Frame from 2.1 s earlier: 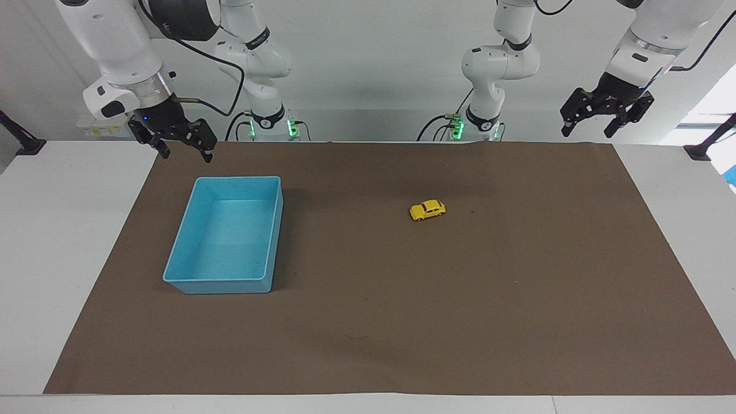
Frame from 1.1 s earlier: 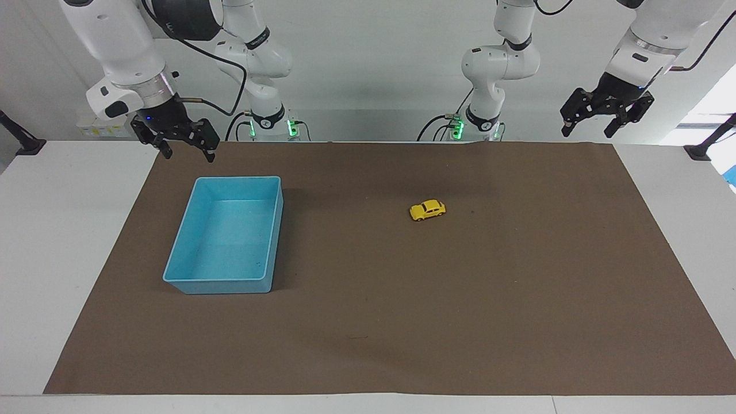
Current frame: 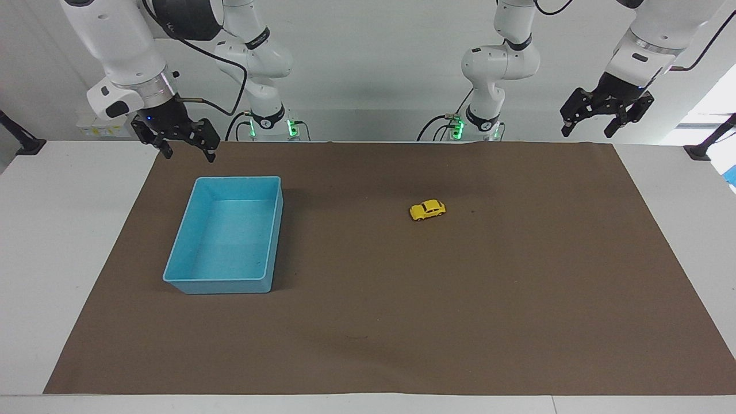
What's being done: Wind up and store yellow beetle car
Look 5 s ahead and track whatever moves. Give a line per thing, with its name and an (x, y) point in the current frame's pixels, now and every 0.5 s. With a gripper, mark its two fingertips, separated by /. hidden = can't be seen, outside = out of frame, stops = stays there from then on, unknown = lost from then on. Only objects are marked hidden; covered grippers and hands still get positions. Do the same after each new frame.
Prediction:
robot's left gripper: (568, 133)/(607, 134) (568, 133)/(607, 134) (568, 133)/(607, 134) (564, 135)/(601, 130) (557, 138)/(579, 120) (528, 151)/(532, 123) (514, 177)/(500, 148) (472, 205)/(451, 182) (442, 220)/(424, 198) (433, 217)/(422, 203) (427, 218)/(421, 207)

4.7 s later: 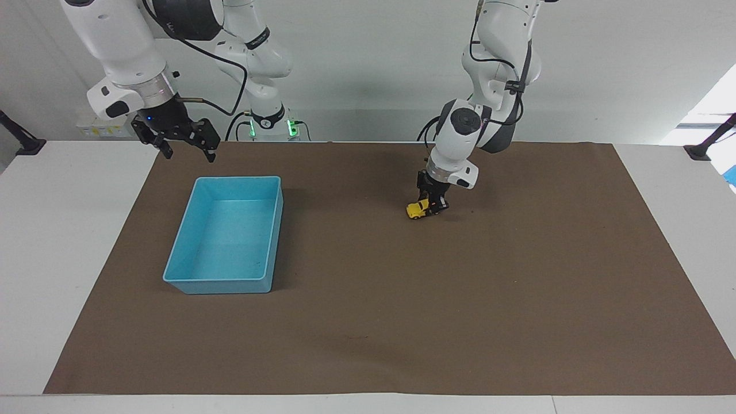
yellow beetle toy car: (424, 209) (421, 217) (416, 223) (419, 224) (440, 224) (448, 224) (444, 226) (393, 239) (324, 257) (300, 263) (300, 263)
robot's left gripper: (428, 215)/(421, 204) (426, 223)/(419, 212) (421, 230)/(415, 219) (422, 231)/(416, 220) (447, 231)/(440, 219) (454, 231)/(447, 219) (457, 234)/(446, 215) (461, 235)/(445, 211) (483, 235)/(467, 208) (491, 237)/(475, 209) (507, 235)/(495, 206)
robot's right gripper: (171, 155)/(210, 159) (171, 155)/(210, 159) (171, 155)/(210, 159) (171, 155)/(210, 159) (171, 155)/(210, 159) (171, 155)/(210, 159) (171, 155)/(210, 159) (171, 155)/(210, 159) (170, 155)/(209, 159) (169, 159)/(209, 163) (191, 170)/(228, 176)

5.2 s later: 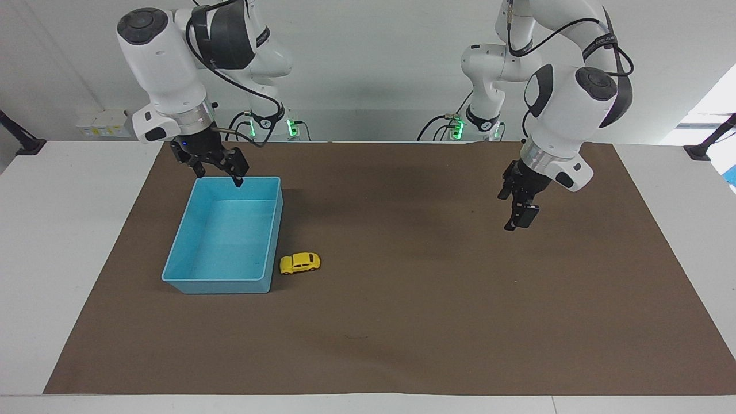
yellow beetle toy car: (300, 263) (300, 263) (300, 263) (300, 263) (301, 263) (308, 257) (304, 239) (291, 215) (265, 207) (230, 211) (201, 217)
robot's left gripper: (510, 228)/(503, 200) (518, 212)/(529, 190) (531, 187)/(563, 181) (548, 166)/(585, 166) (564, 135)/(604, 135) (558, 135)/(598, 136) (561, 131)/(602, 132) stops
robot's right gripper: (204, 176)/(239, 184) (246, 194)/(273, 210) (284, 214)/(295, 240) (296, 241)/(299, 268) (302, 252)/(303, 272) (310, 249)/(313, 262) (308, 229)/(311, 243) (294, 206)/(300, 218) (269, 196)/(279, 207) (231, 199)/(246, 207) (195, 206)/(213, 209)

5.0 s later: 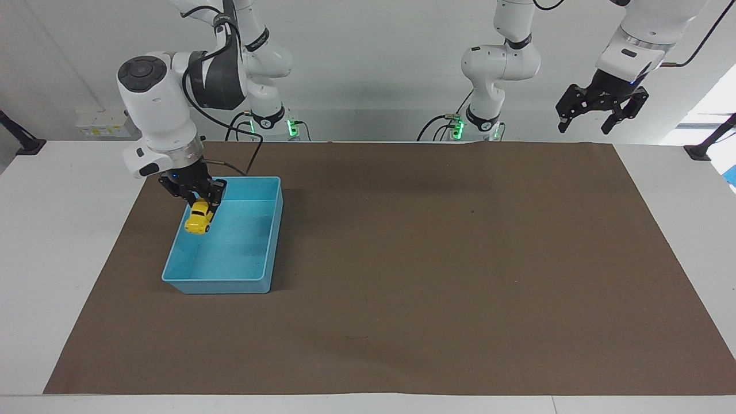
yellow beetle toy car: (200, 217) (213, 219) (232, 223) (242, 225) stops
robot's right gripper: (196, 206)/(214, 209) (206, 210)/(223, 212) (227, 217)/(242, 217) (235, 219)/(250, 218) (218, 221)/(250, 218) (181, 209)/(218, 207) (175, 184)/(213, 187) (164, 160)/(203, 164) stops

